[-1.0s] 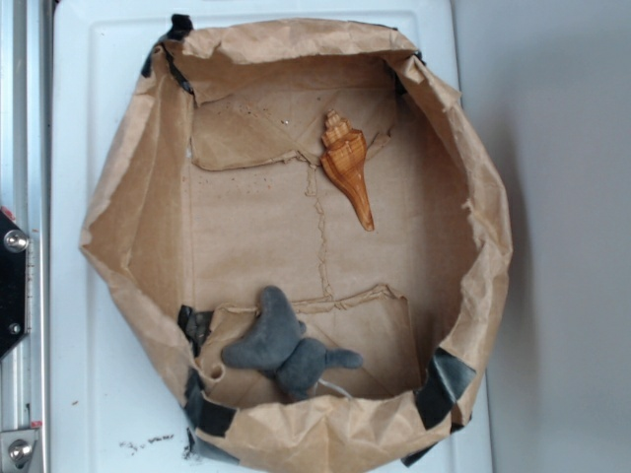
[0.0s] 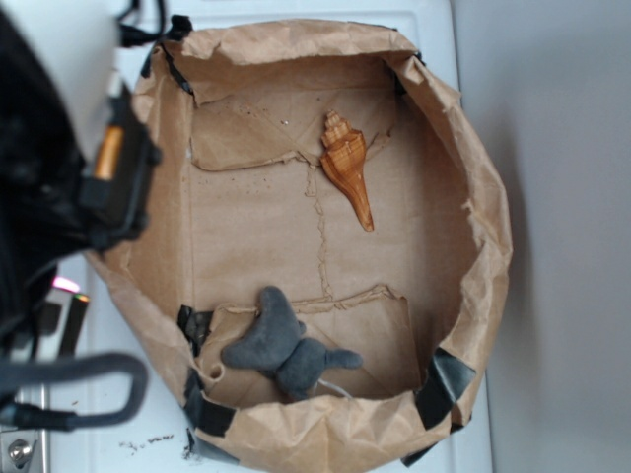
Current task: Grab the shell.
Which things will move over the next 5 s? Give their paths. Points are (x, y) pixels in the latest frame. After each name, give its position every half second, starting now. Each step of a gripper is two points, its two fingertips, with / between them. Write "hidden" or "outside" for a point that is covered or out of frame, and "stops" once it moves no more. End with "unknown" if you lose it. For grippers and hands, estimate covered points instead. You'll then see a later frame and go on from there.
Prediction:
orange-brown spiral shell: (346, 166) (346, 166) (346, 166) (346, 166) (346, 166) (346, 166) (346, 166) (347, 166) (348, 166) (339, 169) (333, 170)
black robot gripper: outside outside (231, 218)/(326, 176) (254, 205)/(350, 158) (261, 202)/(355, 156) (279, 193)/(367, 152) (297, 185)/(380, 148) (312, 179)/(379, 150) (326, 174)/(369, 156) (316, 175)/(360, 156) (311, 175)/(355, 156)

